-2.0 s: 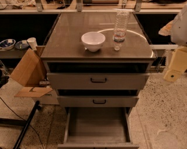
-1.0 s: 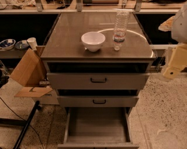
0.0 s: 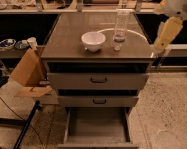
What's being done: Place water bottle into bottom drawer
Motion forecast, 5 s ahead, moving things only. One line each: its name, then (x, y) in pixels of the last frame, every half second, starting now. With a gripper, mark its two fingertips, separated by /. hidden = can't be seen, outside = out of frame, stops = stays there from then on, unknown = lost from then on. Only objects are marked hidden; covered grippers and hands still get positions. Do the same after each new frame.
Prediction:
clear plastic water bottle: (120, 29) (120, 29) (120, 29) (120, 29) (120, 29) (120, 29) (120, 29) (122, 29) (125, 28) (128, 26) (132, 31)
robot gripper with yellow fingers: (156, 52)/(156, 45) (148, 45)/(149, 39) (136, 41)/(138, 36) (123, 37)/(126, 32) (116, 34)/(119, 30) (113, 32)/(116, 28) (111, 29)/(115, 26) (116, 26)/(119, 24) (121, 24)/(123, 23) (125, 22)/(127, 21) (129, 28)/(131, 27)

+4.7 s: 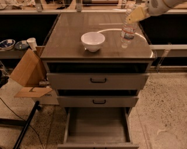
clear plastic water bottle: (129, 26) (133, 33) (137, 41) (136, 56) (132, 63) (127, 68) (126, 71) (125, 75) (124, 87) (117, 101) (111, 109)
robot gripper with yellow fingers: (127, 21)/(129, 21) (130, 31)/(132, 30) (134, 41)/(135, 39) (132, 57)/(134, 54) (128, 65)/(130, 62) (125, 68)/(127, 65) (124, 70)/(126, 67) (124, 73)/(126, 71) (123, 85)/(125, 83) (117, 98)/(119, 97) (112, 106)/(114, 105)

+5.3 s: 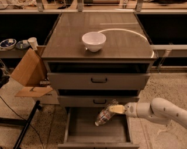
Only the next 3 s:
clear plastic water bottle: (107, 113) (105, 114) (102, 116) (102, 118) (103, 119) (96, 123) (92, 125)
robot gripper with yellow fingers: (108, 108)/(110, 109) (106, 110)/(108, 111) (103, 111)/(105, 113) (103, 112)/(106, 115) (104, 113)/(106, 116) (102, 112)/(105, 114) (103, 111)/(105, 114)

